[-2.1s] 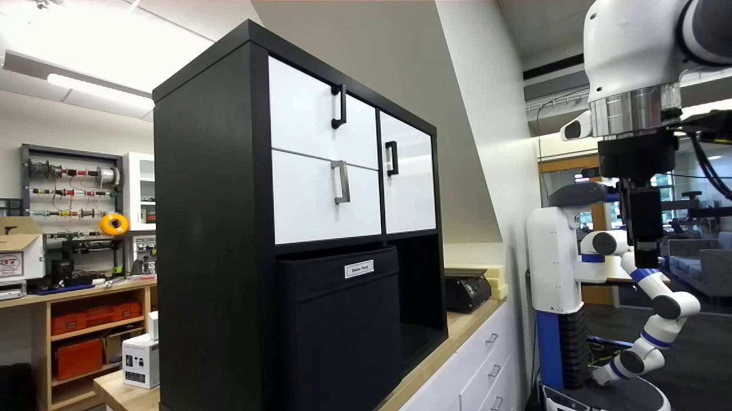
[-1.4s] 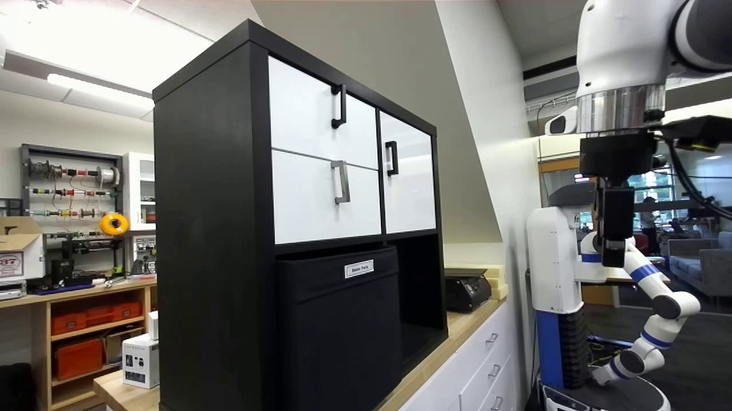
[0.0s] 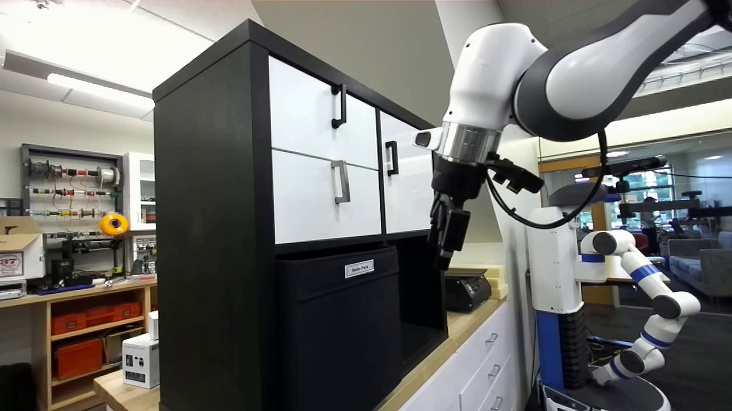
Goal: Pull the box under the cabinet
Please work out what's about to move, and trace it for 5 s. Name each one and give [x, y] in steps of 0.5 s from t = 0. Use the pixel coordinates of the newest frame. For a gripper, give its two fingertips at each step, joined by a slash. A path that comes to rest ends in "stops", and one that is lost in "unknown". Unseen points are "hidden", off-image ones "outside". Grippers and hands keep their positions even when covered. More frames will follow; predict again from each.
gripper: [432, 245]/[440, 267] [410, 251]/[418, 274] [410, 251]/[418, 274] [405, 252]/[412, 275] [381, 242]/[389, 266] [356, 226]/[367, 253] [345, 234]/[359, 264] [336, 262]/[353, 293] [328, 273]/[342, 299] [329, 280]/[335, 291] [333, 285]/[338, 292]

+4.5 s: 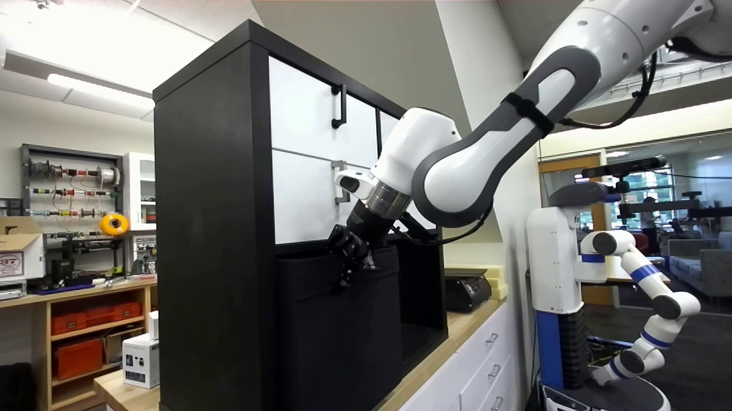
black fabric storage box: [329, 329] [334, 330] [339, 331] [344, 333] [351, 335] [355, 336] [360, 337] [363, 338] stops
gripper: [329, 280]/[335, 292] [333, 285]/[337, 292] [345, 287]/[350, 293] [365, 287]/[370, 294] [380, 288]/[385, 295] [390, 290]/[396, 297] [395, 292]/[401, 299] [400, 293]/[406, 300] [403, 294]/[409, 301] [409, 295]/[415, 302] [404, 280]/[421, 299]

